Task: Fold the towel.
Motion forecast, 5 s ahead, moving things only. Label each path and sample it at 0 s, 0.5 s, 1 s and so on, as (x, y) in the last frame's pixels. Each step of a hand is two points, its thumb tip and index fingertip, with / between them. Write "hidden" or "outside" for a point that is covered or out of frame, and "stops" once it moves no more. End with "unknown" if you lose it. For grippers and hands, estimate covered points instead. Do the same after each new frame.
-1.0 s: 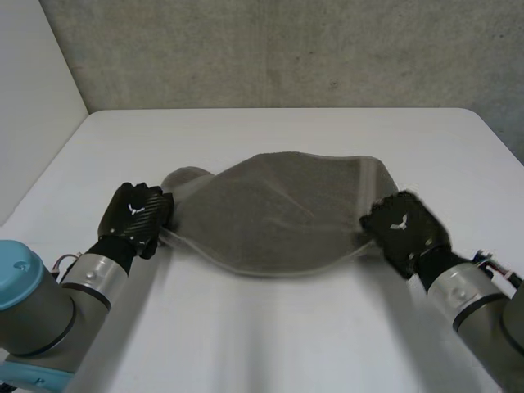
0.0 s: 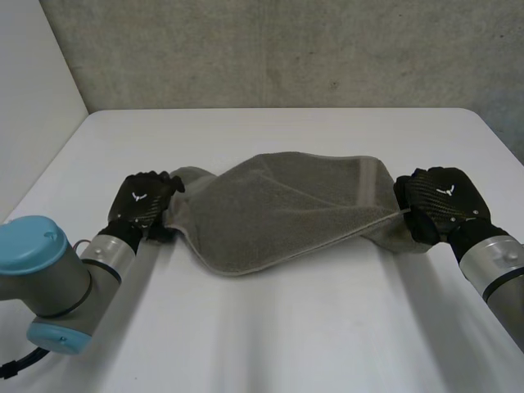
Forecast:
gray towel: (285, 209) (289, 207) (297, 200) (297, 189) (293, 124) (290, 59) (280, 49) (268, 191) (283, 225) (294, 243) (291, 237)
left robot hand: (174, 237)/(182, 189) (177, 237)/(187, 193) (155, 214)/(155, 179) (148, 203)/(153, 189) (125, 133)/(130, 122) (102, 63)/(106, 55) (100, 54)/(102, 46) (130, 206)/(135, 193) (117, 217)/(127, 205) (138, 212)/(149, 190) (151, 218)/(160, 173)
right robot hand: (409, 217)/(402, 204) (415, 213)/(409, 201) (434, 197)/(428, 186) (438, 177)/(433, 167) (439, 119)/(434, 108) (439, 61)/(435, 49) (422, 58)/(416, 46) (392, 216)/(379, 202) (432, 238)/(416, 226) (443, 226)/(424, 206) (445, 254)/(426, 215)

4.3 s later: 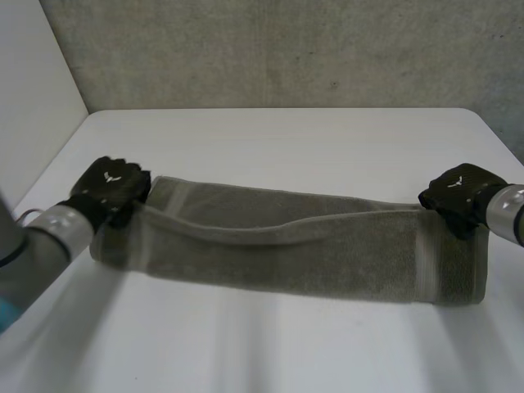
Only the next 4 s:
gray towel: (295, 245) (292, 239) (290, 234) (298, 230) (346, 235) (306, 234) (283, 235) (272, 236) (261, 237)
left robot hand: (133, 210)/(145, 196) (146, 216)/(156, 180) (158, 222)/(167, 163) (167, 226)/(174, 148) (163, 220)/(169, 141) (165, 221)/(170, 140) (168, 207)/(172, 123) (172, 185)/(172, 95) (176, 162)/(173, 67)
right robot hand: (442, 214)/(423, 202) (444, 243)/(425, 211) (446, 271)/(427, 220) (448, 294)/(429, 227) outside (226, 231)/(214, 210) (239, 228)/(223, 195) (261, 223)/(239, 170) (283, 219)/(254, 145)

